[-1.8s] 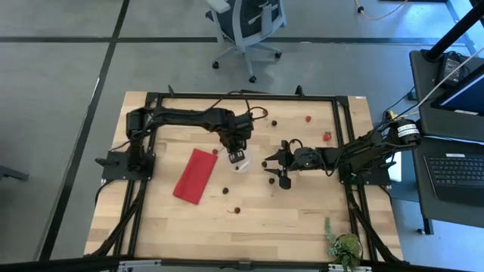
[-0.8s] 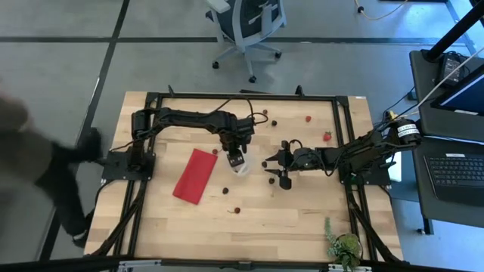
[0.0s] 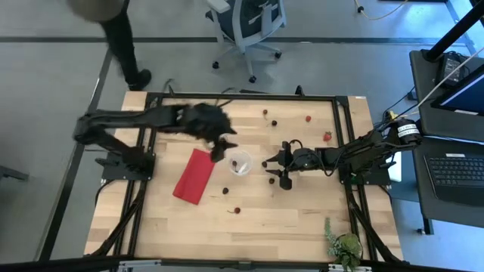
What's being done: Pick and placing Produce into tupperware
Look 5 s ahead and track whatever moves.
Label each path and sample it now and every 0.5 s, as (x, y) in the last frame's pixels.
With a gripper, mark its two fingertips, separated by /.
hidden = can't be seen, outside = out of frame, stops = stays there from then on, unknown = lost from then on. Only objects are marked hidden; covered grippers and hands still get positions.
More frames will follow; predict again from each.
robot's left gripper: (236, 133)/(237, 144) (223, 156)/(222, 167) (216, 160)/(215, 170) stops
robot's right gripper: (266, 170)/(266, 162) (266, 164)/(268, 156) (259, 162)/(261, 154) (261, 166)/(264, 158) (265, 167)/(267, 159) (267, 167)/(269, 159) (272, 166)/(274, 158) (268, 166)/(271, 158) stops

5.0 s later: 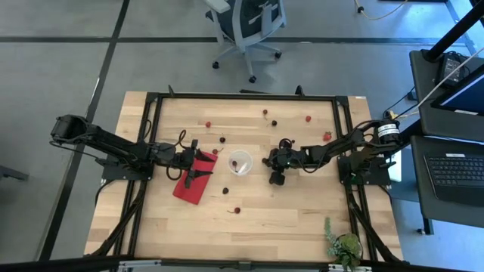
red cherry: (264, 160) (264, 160) (264, 160) (263, 161) (263, 161) hidden hidden hidden hidden (240, 162) (240, 162)
robot's right gripper: (266, 163)/(267, 161) (265, 167)/(267, 161) (262, 167)/(264, 159) (261, 168)/(262, 160) (261, 166)/(262, 162) (257, 152)/(258, 148) (237, 163)/(237, 159) (235, 167)/(235, 162) (236, 167)/(236, 160) (251, 167)/(251, 158) (264, 185)/(263, 177)

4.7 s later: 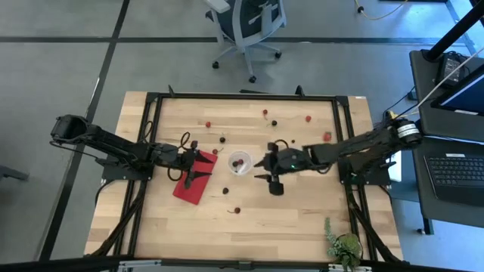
dark cherry: hidden hidden (271, 181) (272, 180) (272, 180) (272, 180) (260, 168) (242, 161) hidden (240, 170) hidden
robot's right gripper: (255, 177)/(254, 168) (267, 186)/(266, 177) (267, 184)/(267, 173) (268, 186)/(269, 176) (270, 184)/(271, 177) (270, 183)/(270, 178) (260, 173)/(261, 168) (243, 160)/(243, 155) (238, 163)/(238, 159) (238, 164)/(238, 157) (237, 180)/(235, 172)

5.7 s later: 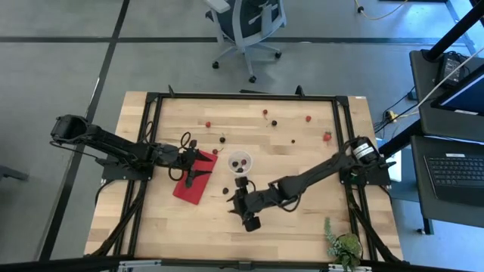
red cherry: hidden (237, 210) (237, 210) (237, 210) (237, 206) (239, 185) (240, 160) hidden hidden hidden (240, 165)
robot's right gripper: (230, 211)/(228, 203) (238, 211)/(236, 202) (237, 215)/(235, 200) (234, 215)/(232, 203) (234, 211)/(234, 206) (235, 184)/(235, 183) (240, 159)/(241, 157) (240, 163)/(240, 161) (240, 165)/(240, 161) (235, 165)/(236, 155) (224, 183)/(225, 171)

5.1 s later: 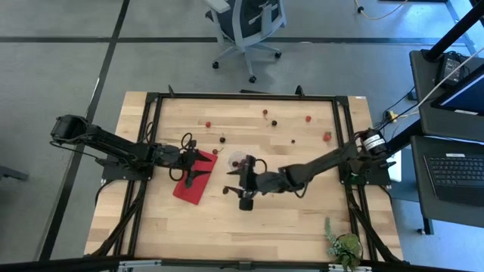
clear plastic container: (238, 162) (238, 162) (236, 163) (235, 165) (234, 165) hidden hidden hidden (260, 157) (259, 161) (257, 161)
dark cherry: hidden (239, 167) (238, 167) (238, 169) (238, 169) hidden hidden hidden (260, 164) stops
robot's right gripper: (225, 186)/(227, 175) (224, 193)/(226, 182) (217, 194)/(220, 183) (217, 194)/(220, 184) (230, 188)/(231, 177) (237, 169)/(237, 160) (238, 161)/(238, 161) (248, 147)/(248, 147) (260, 143)/(260, 143) (259, 154)/(259, 154) (256, 154)/(256, 150)

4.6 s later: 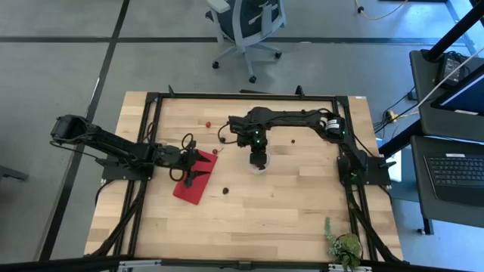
robot's left gripper: (212, 162)/(211, 172) (212, 162)/(211, 172) (211, 163)/(211, 173) (211, 164)/(211, 174) (213, 171)/(211, 181) (214, 172)/(211, 183) (229, 185)/(226, 196) (229, 184)/(230, 194) (227, 184)/(229, 194) (227, 186)/(228, 191) (237, 177)/(237, 182)
robot's right gripper: (259, 153)/(259, 153) (257, 155)/(257, 148) (244, 143)/(245, 131) (227, 166)/(228, 152) (238, 195)/(240, 182) (263, 195)/(266, 182) (273, 192)/(276, 180) stops

